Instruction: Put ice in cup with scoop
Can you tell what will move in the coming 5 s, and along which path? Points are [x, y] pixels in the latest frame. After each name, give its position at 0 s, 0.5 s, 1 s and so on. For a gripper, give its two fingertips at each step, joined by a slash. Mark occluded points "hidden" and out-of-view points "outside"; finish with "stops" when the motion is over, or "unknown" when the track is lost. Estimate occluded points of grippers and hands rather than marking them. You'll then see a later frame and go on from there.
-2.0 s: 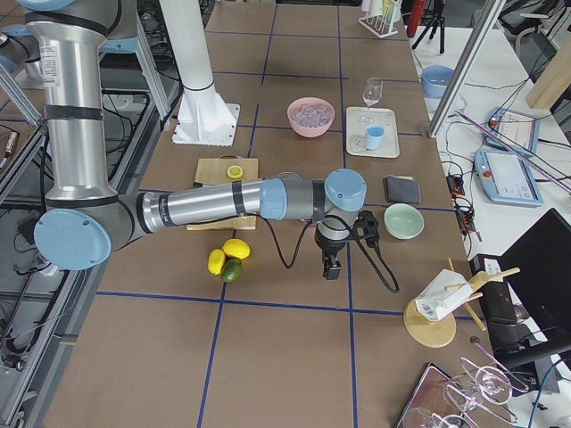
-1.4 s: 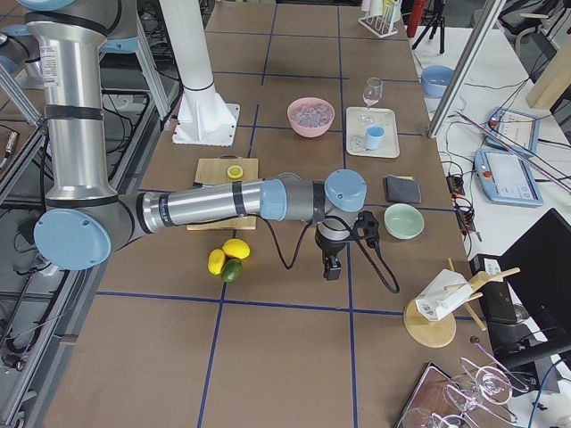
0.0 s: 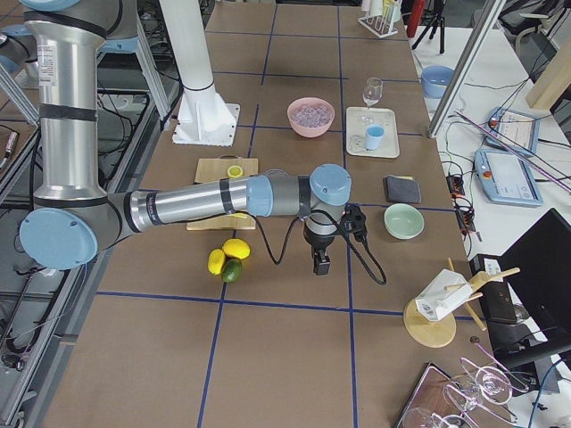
metal scoop: hidden hidden [309, 212] [309, 212] [309, 212] [309, 212] [309, 212] [308, 209] [308, 201] [307, 193] [305, 173]
robot's left gripper: outside [334, 8]/[323, 12] [326, 51]/[308, 50] [320, 85]/[301, 85] [317, 97]/[298, 97] [320, 102]/[302, 103] stops
robot's right gripper: [311, 241]/[317, 270] [307, 225]/[315, 252] [297, 198]/[304, 224] [293, 186]/[298, 210] [279, 189]/[281, 212] [273, 183]/[272, 205] [278, 191]/[277, 211] [283, 198]/[282, 217] [283, 203]/[283, 218] [282, 202]/[282, 207] [278, 175]/[279, 180]

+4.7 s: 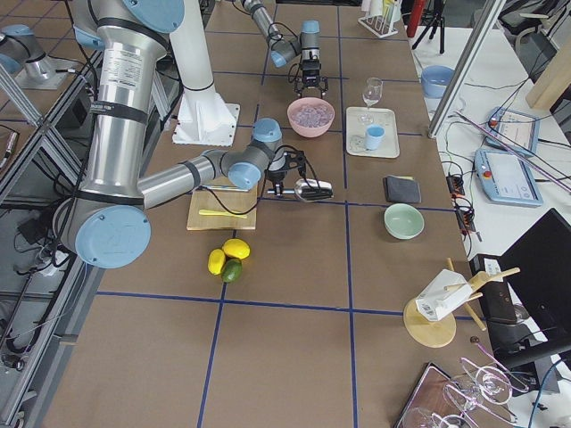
metal scoop: [307, 190] [303, 160] [302, 132] [304, 116] [304, 109] [305, 106] [305, 105] [304, 109] [303, 112] [302, 115] [304, 117]
robot's right gripper: [281, 192]/[281, 196] [275, 162]/[277, 167] [279, 141]/[281, 146] [283, 122]/[286, 126] [286, 114]/[290, 117] [289, 111]/[293, 112] [294, 106]/[298, 107] [292, 109]/[297, 110] [286, 114]/[291, 114] [292, 120]/[296, 121] [295, 125]/[300, 126]

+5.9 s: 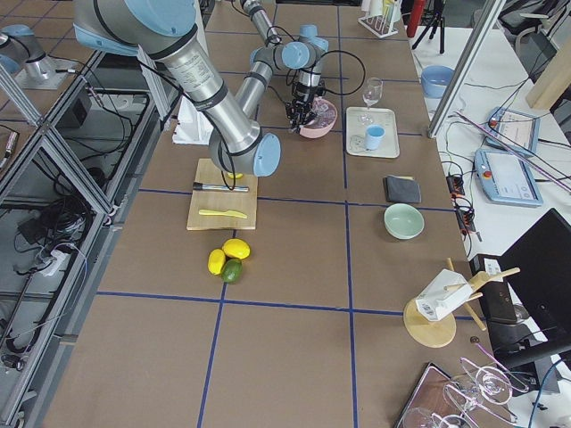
metal scoop: [308, 119] [306, 122] [305, 122] [303, 118] [301, 114] [310, 114] [323, 116] [336, 118] [353, 119] [356, 124] [358, 127]
robot's right gripper: [292, 131]/[296, 133] [291, 130]/[295, 132] [288, 131]/[291, 134] [287, 130]/[291, 133] [285, 125]/[288, 128] [283, 123]/[286, 125] [291, 124]/[294, 127] [313, 125]/[316, 129] [330, 125]/[332, 129] [334, 131]/[338, 134] [339, 133]/[343, 136]

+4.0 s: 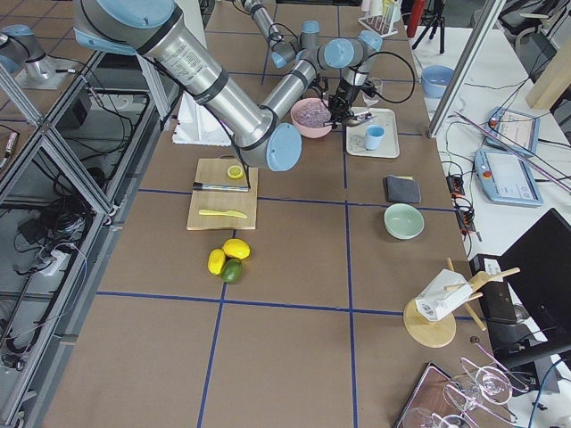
metal scoop: [353, 119] [356, 124] [358, 127] [359, 127] [360, 127] [357, 129] [347, 142] [335, 157] [319, 179] [310, 191] [309, 196]
robot's left gripper: [321, 102]/[302, 103] [321, 102]/[303, 103] [321, 102]/[303, 103] [321, 102]/[302, 103] [321, 102]/[302, 103] [323, 100]/[305, 101] [324, 92]/[306, 94] [325, 85]/[306, 88] [325, 76]/[306, 76] stops
robot's right gripper: [330, 125]/[332, 129] [334, 131]/[338, 134] [339, 133]/[343, 136] [341, 132]/[346, 134] [344, 132]/[349, 133] [341, 135]/[345, 137] [319, 148]/[323, 150] [306, 164]/[307, 167] [290, 184]/[290, 188] [281, 191]/[281, 195] [280, 196]/[280, 200]

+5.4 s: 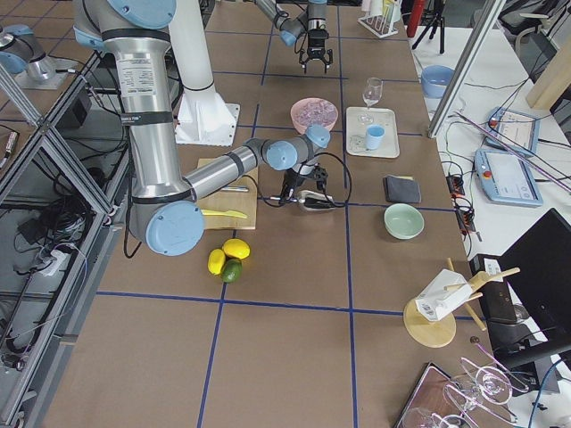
robot's left gripper: [324, 75]/[306, 75] [324, 75]/[306, 75] [324, 75]/[306, 75] [324, 75]/[306, 75] [324, 75]/[306, 75] [325, 75]/[307, 75] [336, 65]/[319, 67] [333, 41]/[319, 46] [327, 18]/[319, 25] outside outside
robot's right gripper: [280, 200]/[280, 204] [278, 200]/[277, 204] [277, 199]/[276, 203] [278, 201]/[277, 205] [278, 202]/[277, 206] [283, 191]/[280, 207] [301, 179]/[297, 199] [319, 200]/[318, 223] [332, 241]/[335, 268] [333, 260]/[338, 290] [335, 259]/[340, 288]

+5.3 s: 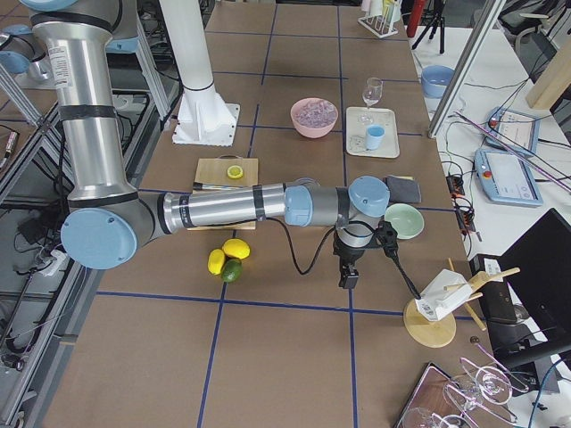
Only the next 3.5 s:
robot's right gripper: [337, 255]/[342, 285] [336, 254]/[342, 284] [335, 254]/[341, 283] [333, 253]/[339, 282] [330, 254]/[335, 283] [327, 249]/[331, 278] stops

